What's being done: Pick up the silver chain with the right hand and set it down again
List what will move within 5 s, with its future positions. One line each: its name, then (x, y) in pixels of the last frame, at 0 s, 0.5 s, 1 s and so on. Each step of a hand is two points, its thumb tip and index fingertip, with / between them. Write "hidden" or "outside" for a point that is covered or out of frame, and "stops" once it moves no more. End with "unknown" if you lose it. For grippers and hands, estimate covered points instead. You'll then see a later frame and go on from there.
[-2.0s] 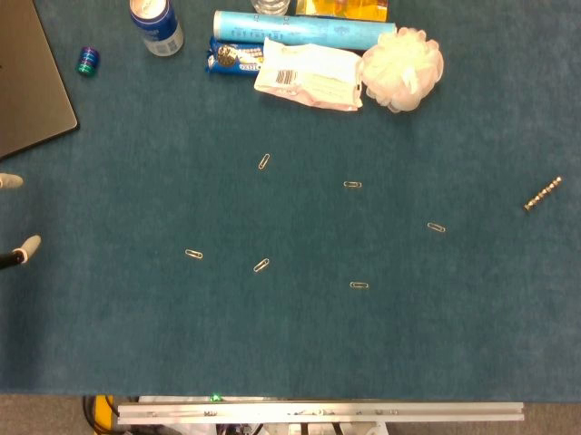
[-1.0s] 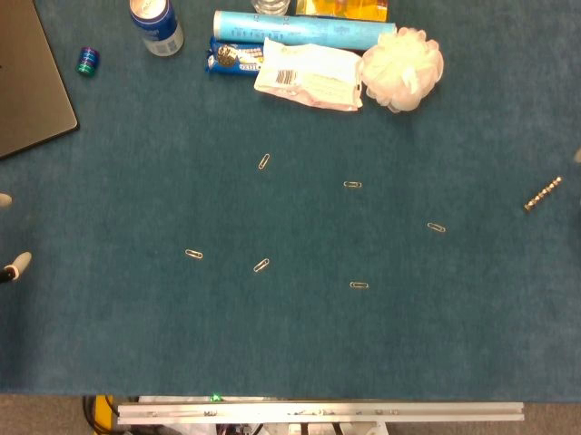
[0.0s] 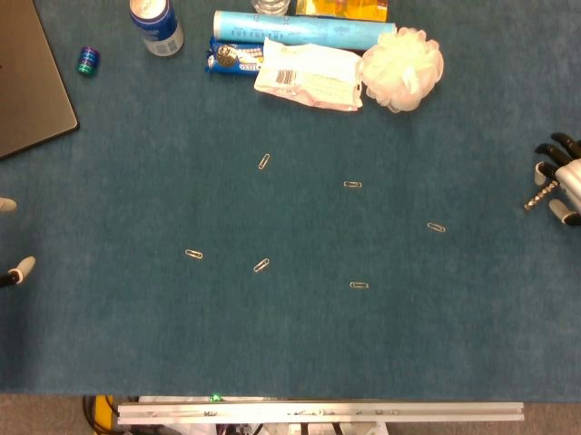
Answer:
silver beaded chain: (543, 194) (543, 194) (543, 194) (543, 194) (543, 194) (545, 197) (549, 201) stops
right robot hand: (552, 201)/(540, 183) (563, 201)/(552, 185) (565, 193)/(556, 177) (565, 192)/(555, 175) (560, 193)/(550, 177) (556, 195)/(549, 183) (559, 196)/(555, 190) (565, 197)/(559, 190) (567, 197)/(562, 192) (567, 193)/(559, 187) (569, 198)/(561, 189)

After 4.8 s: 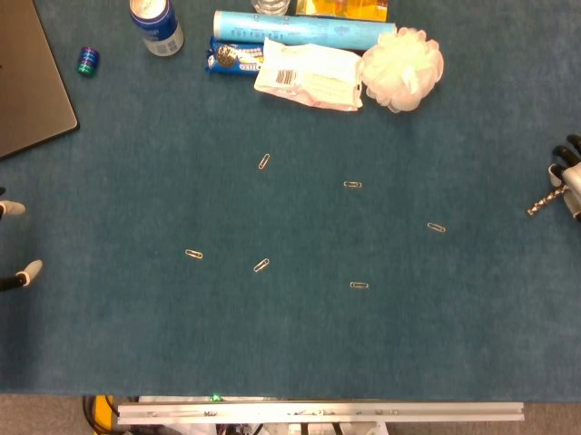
right robot hand: (565, 192)/(556, 186) (576, 206)/(569, 193) (575, 204)/(568, 193) (568, 201)/(561, 194) (575, 214)/(570, 202) outside (578, 219)/(576, 198) (576, 220)/(574, 200) (574, 219)/(573, 201) (572, 215)/(571, 199) (570, 214)/(569, 200)

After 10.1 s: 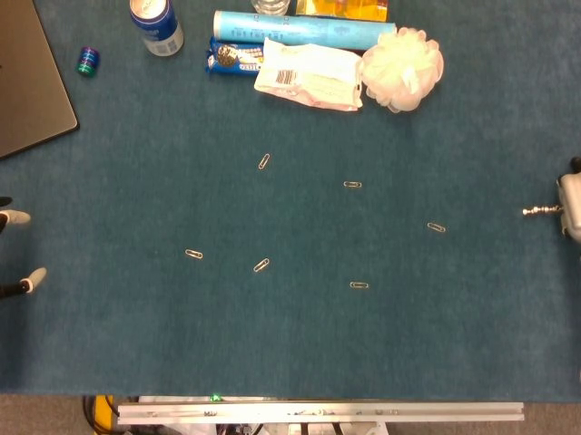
silver beaded chain: (547, 209) (546, 206) (543, 197) (525, 182) (503, 172) (472, 180) (453, 194) (451, 210) (452, 219) (455, 219) (446, 192)
metal paper clip: (437, 227) (437, 227) (437, 227) (437, 227) (437, 227) (437, 227) (437, 227) (437, 227) (437, 227) (438, 227) (428, 199)
left robot hand: (45, 269)/(29, 218) (44, 268)/(28, 218) (41, 266)/(25, 215) (38, 261)/(22, 209) (36, 253)/(19, 201) (31, 253)/(14, 201) (28, 255)/(11, 203) (27, 256)/(10, 205) (29, 258)/(11, 207) stops
right robot hand: (565, 213)/(565, 205) (565, 207)/(564, 199) (558, 197)/(557, 189) (539, 183)/(538, 174) (509, 174)/(508, 165) (476, 183)/(474, 174) (458, 195)/(454, 187) (454, 212)/(451, 204) (454, 221)/(450, 212) (456, 221)/(452, 213) (449, 195)/(445, 186)

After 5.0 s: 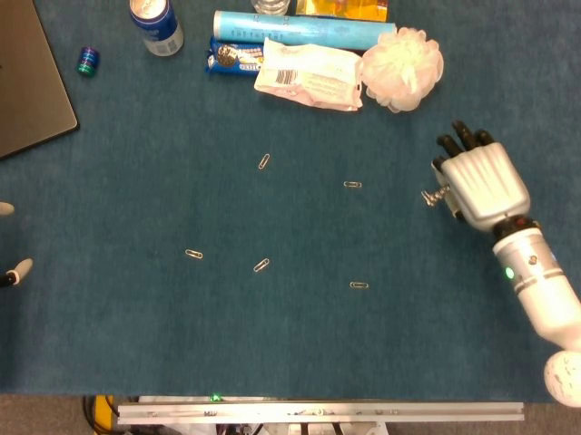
silver beaded chain: (446, 190) (418, 171) (395, 168) (378, 169) (381, 169) (411, 175) (464, 192) (485, 206) (495, 212) stops
metal paper clip: (428, 198) (401, 179) (379, 176) (364, 178) (367, 179) (394, 184) (445, 199) (466, 213) (472, 219) stops
metal paper clip: (352, 185) (352, 185) (352, 185) (352, 185) (360, 184) (389, 188) (439, 203) (460, 217) (475, 221) (482, 222) (482, 222)
left robot hand: (31, 260)/(13, 209) (29, 262)/(11, 211) (26, 264)/(8, 213) (23, 268)/(4, 218) (21, 269)/(3, 220) (22, 268)/(5, 219) (29, 261)/(13, 213) (32, 259)/(17, 211) (32, 259)/(17, 210) (33, 256)/(17, 207) (36, 246)/(21, 195)
right robot hand: (448, 193)/(445, 184) (421, 173)/(417, 165) (398, 170)/(392, 162) (380, 172)/(374, 164) (382, 172)/(376, 164) (411, 178)/(406, 170) (463, 196)/(459, 187) (485, 209)/(480, 200) (494, 217)/(485, 198) (517, 216)/(505, 181) outside

